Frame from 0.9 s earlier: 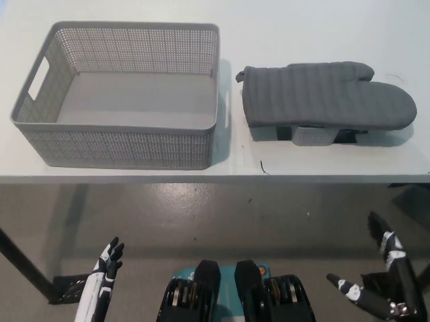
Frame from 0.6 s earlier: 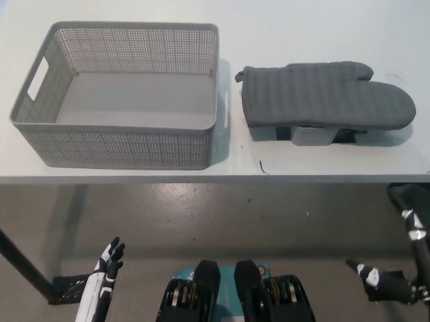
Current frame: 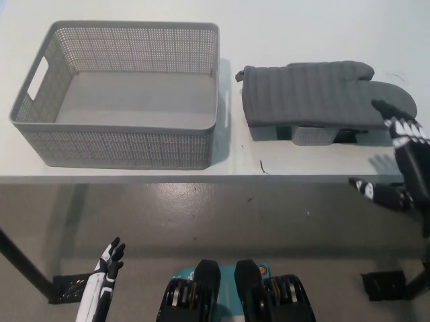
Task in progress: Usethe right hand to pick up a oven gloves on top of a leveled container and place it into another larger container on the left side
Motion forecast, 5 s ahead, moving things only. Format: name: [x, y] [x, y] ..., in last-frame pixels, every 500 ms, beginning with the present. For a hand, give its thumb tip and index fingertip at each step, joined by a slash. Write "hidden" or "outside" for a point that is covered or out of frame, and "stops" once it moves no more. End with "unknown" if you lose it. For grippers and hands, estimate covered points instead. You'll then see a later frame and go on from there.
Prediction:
gray oven mitt: [324, 96] [324, 96] [324, 96] [324, 96] [323, 83] [320, 66] hidden hidden [101, 4] [93, 2] [108, 42]
left robot hand: [122, 263]/[125, 244] [122, 253]/[125, 235] [123, 249]/[126, 231] [124, 252]/[128, 234] [126, 253]/[130, 235] [130, 251]/[135, 233] [133, 253]/[138, 230] [134, 254]/[140, 229] [136, 256]/[141, 231] [141, 259]/[146, 234] [145, 260]/[151, 236]
right robot hand: [349, 180]/[373, 102] [355, 156]/[359, 85] [366, 137]/[363, 78] [368, 129]/[359, 78] [353, 123]/[354, 104] [345, 113]/[345, 85] [349, 35]/[353, 24] [306, 1]/[311, 0] [210, 7]/[212, 0] [149, 16]/[146, 0] [133, 16]/[145, 0]

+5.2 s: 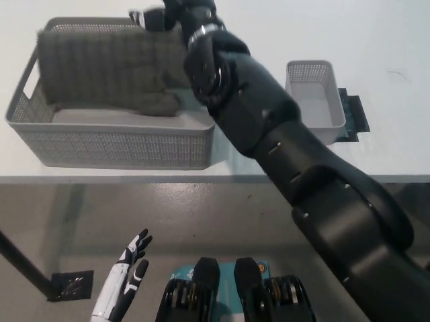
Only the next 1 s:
gray oven mitt: [122, 70] [132, 93] [132, 93]
left robot hand: [146, 260]/[152, 236] [146, 260]/[153, 235] [148, 244]/[153, 219]

